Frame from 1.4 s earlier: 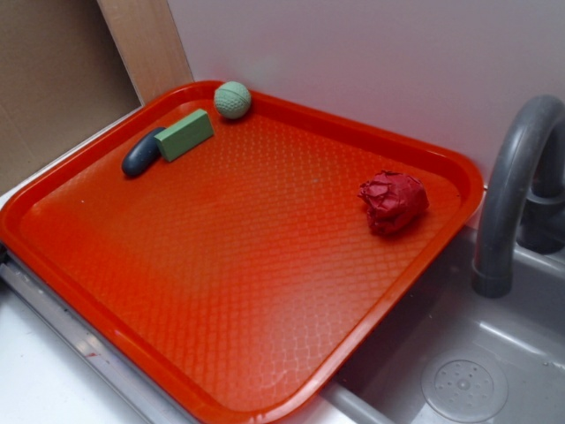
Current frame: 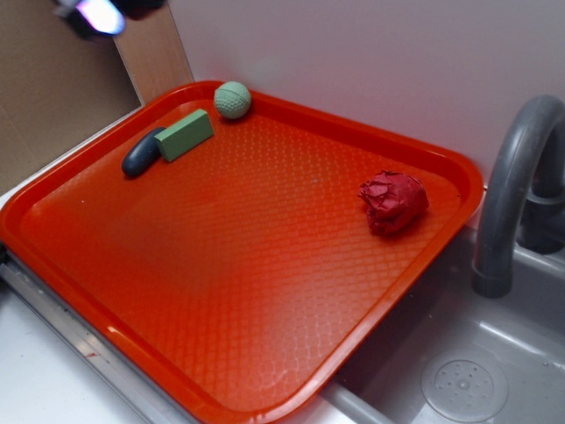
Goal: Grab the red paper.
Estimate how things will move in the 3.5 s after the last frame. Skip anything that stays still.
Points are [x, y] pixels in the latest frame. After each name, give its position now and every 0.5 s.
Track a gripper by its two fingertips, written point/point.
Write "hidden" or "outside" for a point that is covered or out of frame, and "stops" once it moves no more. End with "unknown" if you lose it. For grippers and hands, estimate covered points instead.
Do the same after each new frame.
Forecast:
crumpled red paper: [394, 202] [394, 202] [394, 202] [404, 203] [410, 204] [384, 188] [245, 104] [105, 20]
robot's right gripper: [127, 31]/[166, 8] [268, 112]/[322, 111] [346, 159]/[401, 169] [381, 188]/[427, 197] [387, 186]/[418, 194] [390, 186]/[416, 191] [286, 99]/[310, 114] outside/[116, 3]

